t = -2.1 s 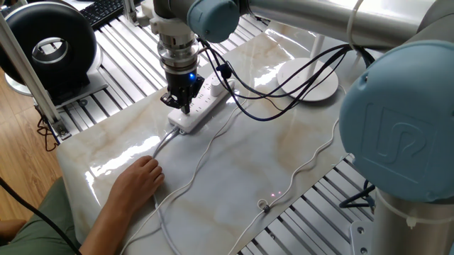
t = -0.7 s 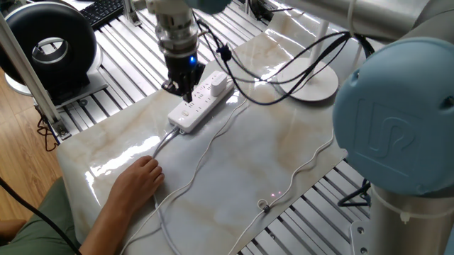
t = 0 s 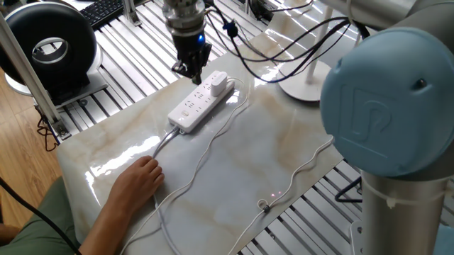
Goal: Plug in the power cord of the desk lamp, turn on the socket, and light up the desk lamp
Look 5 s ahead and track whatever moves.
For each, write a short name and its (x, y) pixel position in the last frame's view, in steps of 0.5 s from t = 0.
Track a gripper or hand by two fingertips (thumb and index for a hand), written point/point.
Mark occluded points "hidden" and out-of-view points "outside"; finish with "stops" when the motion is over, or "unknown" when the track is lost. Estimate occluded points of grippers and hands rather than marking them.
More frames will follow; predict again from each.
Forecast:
human hand: (145, 162)/(151, 157) (144, 163)/(150, 158) (142, 162)/(149, 158) (138, 162)/(144, 157) (132, 162)/(139, 157) stops
gripper: (198, 83)/(198, 83) (204, 74)/(204, 74) (215, 66)/(215, 65) (239, 56)/(239, 56) (261, 48)/(261, 48) (271, 50)/(271, 49) (285, 48)/(286, 47) (294, 49)/(294, 49) (295, 53)/(295, 52) (294, 55)/(294, 54) (294, 56)/(294, 56)

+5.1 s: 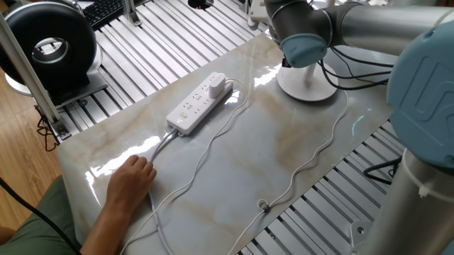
gripper: (293, 57)/(293, 57) (293, 58)/(293, 58) (293, 58)/(293, 57) (292, 59)/(293, 59) (292, 61)/(292, 60) (303, 62)/(303, 62) (312, 65)/(312, 65) (311, 63)/(311, 63) (307, 62)/(308, 62) (307, 66)/(307, 65) (307, 66)/(307, 66)

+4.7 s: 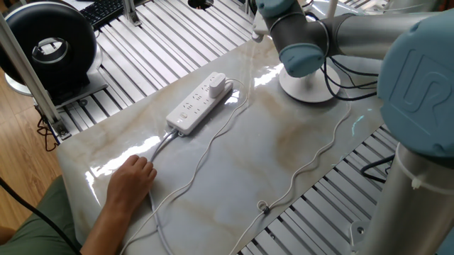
gripper: (307, 67)/(307, 66) (305, 66)/(305, 65) (299, 65)/(300, 65) (298, 66)/(298, 66) (295, 73)/(295, 72) (294, 80)/(294, 80) (291, 86)/(292, 86) (291, 90)/(291, 90) (291, 86)/(291, 85) (283, 87)/(284, 87) (263, 99)/(263, 98)

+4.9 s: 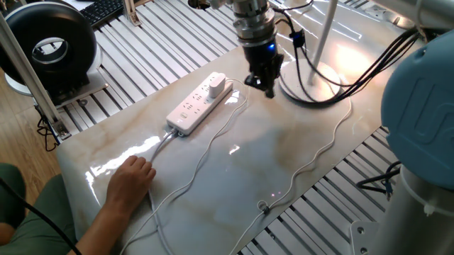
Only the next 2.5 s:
human hand: (131, 161)/(136, 157) (129, 161)/(135, 156) (104, 163)/(109, 156) (90, 162)/(96, 154) stops
gripper: (269, 97)/(270, 97) (255, 98)/(255, 98) (249, 93)/(249, 92) (248, 86)/(249, 86) (238, 80)/(238, 80) (234, 81)/(234, 81)

